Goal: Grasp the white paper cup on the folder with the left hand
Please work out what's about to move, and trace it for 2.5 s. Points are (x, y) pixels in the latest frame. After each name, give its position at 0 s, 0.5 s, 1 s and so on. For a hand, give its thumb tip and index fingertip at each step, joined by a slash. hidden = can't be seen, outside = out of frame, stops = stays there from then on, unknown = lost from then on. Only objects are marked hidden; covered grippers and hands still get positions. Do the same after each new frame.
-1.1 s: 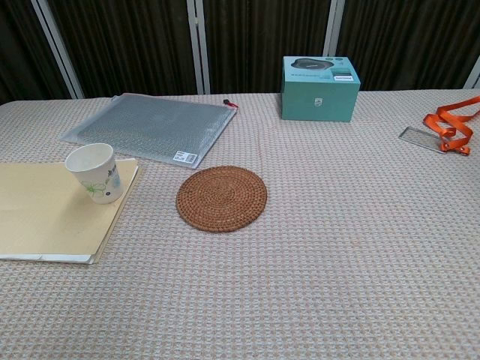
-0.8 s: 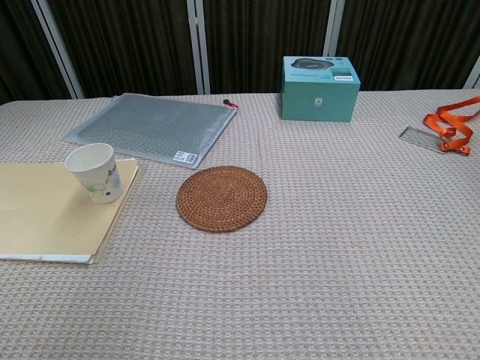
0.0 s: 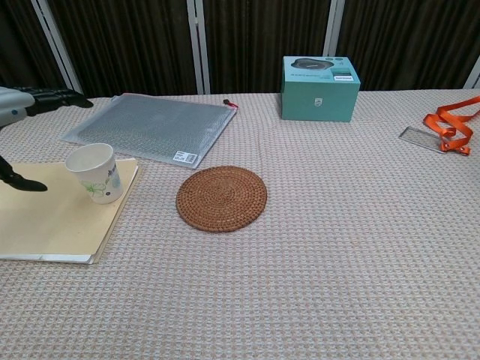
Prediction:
white paper cup: (96, 173) (96, 173) (96, 173) (123, 147) (191, 157) (217, 167)
robot hand: (47, 188)/(93, 105) (77, 187)/(120, 123) (95, 188)/(115, 154) (121, 163)/(140, 126) (190, 174)/(208, 135) (216, 183)/(234, 144)

